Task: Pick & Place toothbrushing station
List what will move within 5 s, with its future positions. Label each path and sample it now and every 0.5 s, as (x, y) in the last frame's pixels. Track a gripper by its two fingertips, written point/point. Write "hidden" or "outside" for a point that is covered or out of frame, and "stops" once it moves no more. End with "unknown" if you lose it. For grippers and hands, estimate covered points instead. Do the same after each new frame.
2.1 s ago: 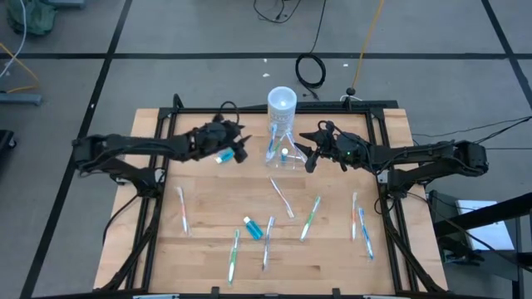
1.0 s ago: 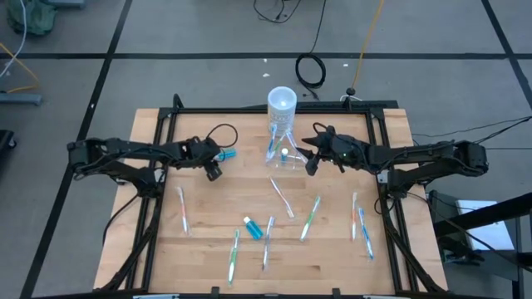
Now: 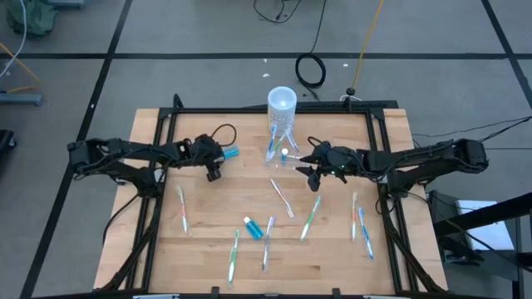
small blue bottle with white cap: (228, 154) (237, 151) (247, 149) (255, 146) (264, 156) (262, 153) (258, 148) (241, 137) stops
robot's left gripper: (220, 154)/(222, 162) (224, 154)/(225, 159) (236, 150)/(236, 155) (245, 144)/(245, 149) (254, 155)/(253, 160) (257, 160)/(258, 166) (255, 161)/(256, 167) (245, 153)/(247, 159) (240, 145)/(244, 154) (235, 135)/(243, 143) (237, 127)/(245, 134)
robot's right gripper: (296, 167)/(299, 160) (296, 177)/(298, 169) (296, 183)/(298, 175) (296, 183)/(298, 175) (286, 177)/(288, 167) (269, 173)/(271, 166) (268, 169)/(269, 163) (272, 161)/(274, 156) (271, 162)/(272, 157) (270, 164)/(273, 157) (271, 170)/(274, 163)

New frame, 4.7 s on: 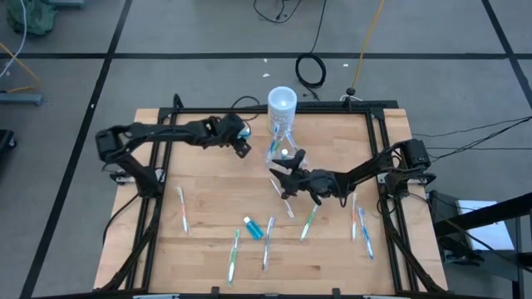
small blue bottle with white cap: (244, 132) (242, 138) (244, 136) (242, 132) (248, 135) (263, 152) (270, 174) stops
robot's left gripper: (237, 133)/(244, 140) (237, 128)/(244, 133) (237, 137)/(244, 143) (237, 139)/(242, 143) (243, 129)/(248, 135) (261, 148)/(261, 157) (271, 169)/(269, 180) stops
robot's right gripper: (270, 168)/(273, 160) (272, 171)/(274, 163) (272, 170)/(274, 163) (272, 167)/(274, 160) (271, 163)/(275, 156) (279, 166)/(283, 158) (278, 177)/(279, 168) (276, 183)/(277, 173) (276, 184)/(276, 174) (275, 180)/(276, 171) (275, 179)/(276, 171)

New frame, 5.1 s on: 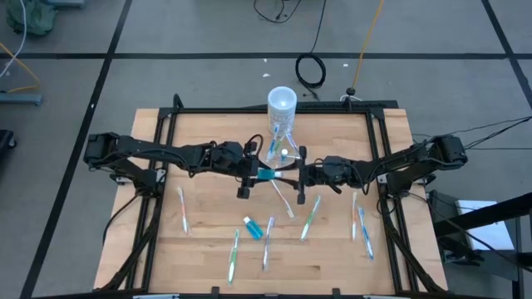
small blue bottle with white cap: (269, 174) (277, 171) (285, 167) (293, 162) (294, 154) (291, 154) (290, 154) (290, 157) stops
purple and white toothbrush: (295, 149) (295, 149) (295, 149) (295, 149) (295, 149) (295, 149) (295, 149) (295, 149) (299, 152) (305, 154) (310, 154)
robot's left gripper: (270, 168)/(269, 178) (271, 166)/(270, 179) (271, 160)/(271, 176) (268, 163)/(269, 177) (267, 164)/(269, 177) (266, 163)/(267, 177) (248, 139)/(251, 153) (249, 134)/(253, 148) (249, 133)/(253, 147) (247, 135)/(251, 149) (243, 139)/(247, 152)
robot's right gripper: (275, 178)/(276, 171) (276, 179)/(276, 173) (281, 177)/(281, 170) (295, 165)/(295, 159) (296, 157)/(297, 151) (297, 155)/(297, 149) (293, 158)/(292, 152) (291, 157)/(291, 151) (292, 164)/(292, 158) (291, 153)/(293, 144) (312, 174)/(315, 167)

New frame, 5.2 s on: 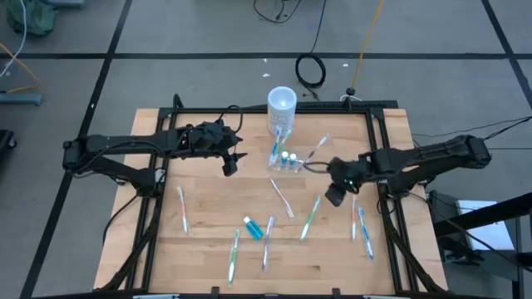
orange and white toothbrush: (354, 216) (354, 216) (354, 215) (337, 190) (321, 164) (307, 151) (306, 157) (311, 154) stops
blue and white toothbrush: (366, 233) (366, 233) (364, 233) (369, 231) (374, 229) stops
robot's left gripper: (242, 140)/(247, 153) (243, 142)/(247, 155) (244, 141)/(248, 154) (244, 141)/(248, 154) (245, 140)/(249, 154) (245, 140)/(249, 153) (245, 140)/(249, 154) (245, 141)/(249, 154) (232, 159)/(236, 171) (200, 179)/(210, 187) (188, 188)/(200, 193)
robot's right gripper: (328, 193)/(333, 187) (352, 210)/(360, 208) (350, 206)/(357, 204) (346, 201)/(346, 201) (315, 161)/(315, 161) (307, 145)/(308, 144) (307, 152)/(310, 149) (301, 152)/(305, 146) stops

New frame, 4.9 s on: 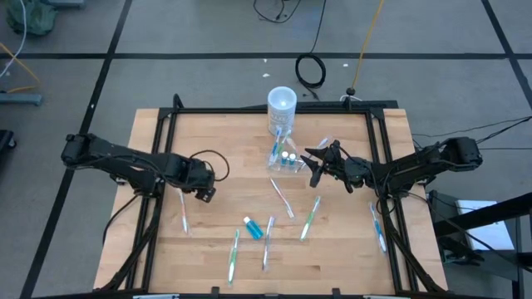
orange and white toothbrush: (183, 211) (183, 211) (183, 211) (183, 211) (183, 211) (184, 211) (195, 204) (209, 198) stops
robot's left gripper: (190, 186)/(201, 192) (186, 195)/(198, 200) (177, 203)/(190, 207) (178, 203)/(191, 204) (174, 207)/(187, 206) (184, 209)/(197, 209) (193, 206)/(205, 208) (207, 193)/(218, 197) (208, 187)/(219, 192) (210, 185)/(221, 191) (213, 184)/(217, 186)

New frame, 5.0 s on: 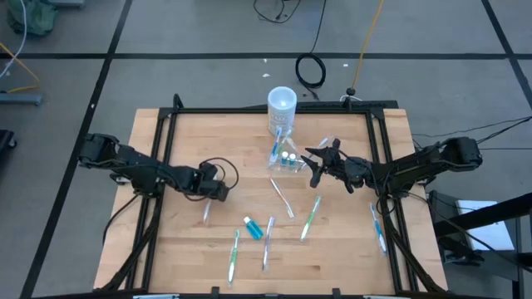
orange and white toothbrush: (211, 199) (224, 187) (249, 150) (265, 133) (277, 142) (278, 149) stops
robot's left gripper: (213, 184)/(217, 186) (230, 176)/(230, 177) (254, 141)/(254, 142) (270, 126)/(270, 127) (280, 136)/(281, 137) (279, 139)/(281, 143) (274, 135)/(280, 144) (254, 155)/(257, 167) (247, 210)/(241, 220) (251, 217)/(246, 226) (251, 218)/(248, 223)

